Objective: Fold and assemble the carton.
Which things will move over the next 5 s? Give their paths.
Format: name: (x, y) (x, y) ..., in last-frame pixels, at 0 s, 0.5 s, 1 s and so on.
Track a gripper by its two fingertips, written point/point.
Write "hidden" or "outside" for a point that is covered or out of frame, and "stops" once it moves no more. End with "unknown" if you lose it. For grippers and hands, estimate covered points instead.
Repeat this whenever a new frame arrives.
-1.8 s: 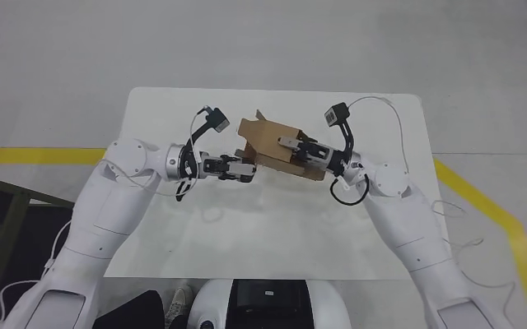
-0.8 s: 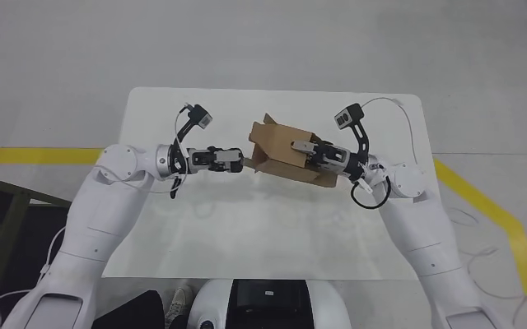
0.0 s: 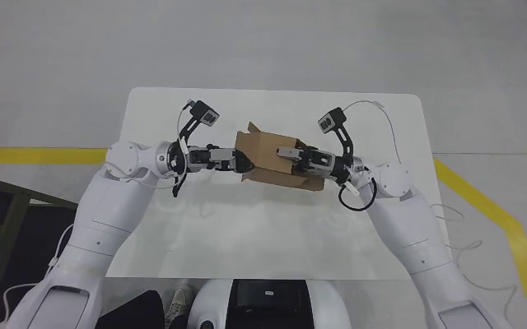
brown cardboard carton: (275, 160) (271, 161) (273, 160) (284, 154) (295, 149) stops
robot's left gripper: (252, 160)/(232, 153) (252, 159)/(233, 152) (246, 157)/(229, 150) (240, 154)/(234, 156) (233, 152)/(230, 159) (230, 142)/(230, 163) (220, 129)/(225, 168) (219, 122)/(233, 170) (221, 120)/(237, 172) (221, 120)/(237, 172) (233, 140)/(244, 199)
robot's right gripper: (277, 150)/(277, 151) (271, 155)/(271, 156) (275, 151)/(275, 151) (289, 140)/(289, 140) (296, 138)/(296, 138) (296, 138)/(296, 138) (296, 138)/(296, 138) (296, 138)/(296, 138) (296, 138)/(296, 138) (296, 138)/(296, 138) (294, 141)/(293, 141)

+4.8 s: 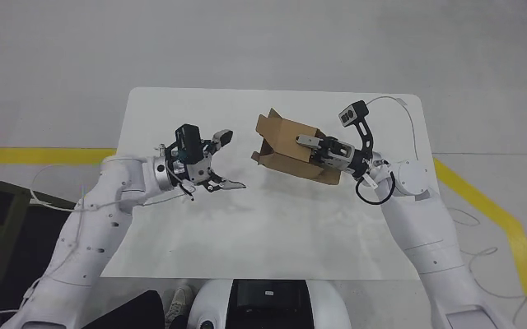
brown cardboard carton: (295, 149) (290, 154) (285, 159) (279, 164) (274, 167) (271, 171) stops
robot's left gripper: (231, 131)/(244, 188) (242, 151)/(247, 211) (249, 156)/(248, 216) (255, 158)/(250, 219) (255, 157)/(250, 219) (252, 157)/(247, 216) (255, 167)/(252, 203) (250, 167)/(249, 195) (256, 183)/(256, 184) (260, 188)/(260, 188) (260, 187)/(260, 187)
robot's right gripper: (296, 138)/(296, 138) (291, 146)/(290, 146) (285, 150)/(285, 150) (279, 156)/(279, 156) (272, 164)/(272, 164) (271, 167)/(271, 167) stops

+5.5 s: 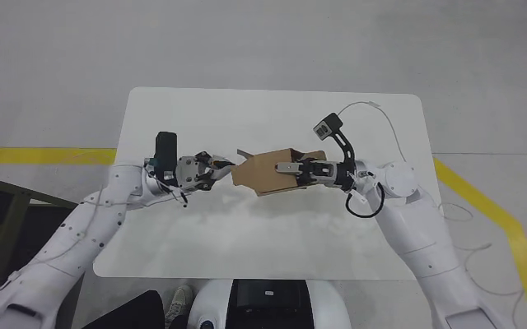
robot's left gripper: (236, 164)/(236, 165) (229, 144)/(230, 144) (246, 156)/(246, 156) (256, 168)/(256, 169) (254, 163)/(254, 164) (221, 130)/(227, 163) (225, 127)/(232, 184) (226, 132)/(236, 182) (223, 135)/(231, 182) (223, 134)/(232, 178) (224, 135)/(234, 177)
robot's right gripper: (275, 167)/(275, 167) (268, 175)/(268, 175) (270, 169)/(270, 169) (274, 166)/(274, 166) (274, 166)/(273, 166) (277, 163)/(277, 163) (272, 168)/(272, 168) (271, 167)/(271, 167) (271, 167)/(271, 167) (269, 169)/(269, 169) (268, 171)/(268, 171)

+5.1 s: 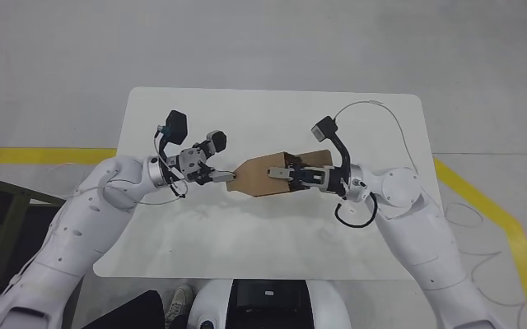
robot's left gripper: (225, 136)/(234, 178) (230, 137)/(237, 179) (223, 129)/(230, 171) (228, 136)/(235, 177) (232, 138)/(238, 181) (235, 140)/(242, 182) (240, 140)/(246, 182) (229, 135)/(236, 174) (231, 148)/(240, 197) (232, 156)/(240, 203) (235, 155)/(243, 201)
robot's right gripper: (268, 171)/(268, 171) (266, 174)/(266, 174) (265, 174)/(265, 175) (264, 176)/(264, 176) (263, 174)/(263, 174) (262, 174)/(262, 174) (258, 177)/(258, 177) (261, 174)/(261, 174) (268, 169)/(268, 169) (263, 172)/(263, 173) (270, 166)/(272, 180)

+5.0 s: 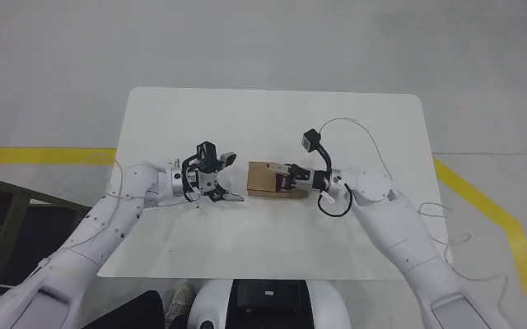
robot's left gripper: (235, 155)/(243, 201) (247, 155)/(252, 201) (251, 155)/(255, 199) (256, 153)/(257, 199) (261, 153)/(260, 199) stops
robot's right gripper: (270, 166)/(272, 180) (279, 188)/(284, 195) (285, 197)/(291, 202) (286, 199)/(286, 200) (286, 199)/(286, 199) (278, 199)/(279, 199) (279, 198)/(279, 198) (293, 207)/(293, 207) (285, 209)/(285, 209) (274, 198)/(274, 198) (278, 190)/(278, 190)

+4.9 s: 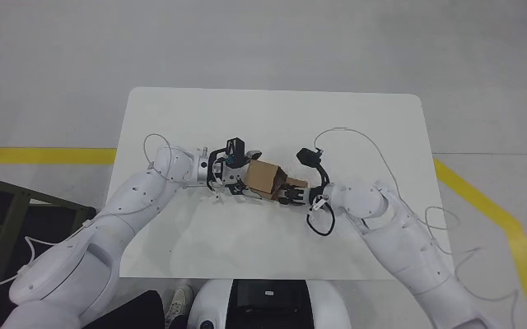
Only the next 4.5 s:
robot's right gripper: (276, 193)/(277, 193) (270, 188)/(270, 189) (272, 187)/(272, 187) (292, 181)/(292, 181) (280, 185)/(280, 185) (273, 185)/(273, 185) (268, 184)/(269, 184) (279, 193)/(280, 193) (274, 193)/(274, 193) (266, 189)/(267, 189)

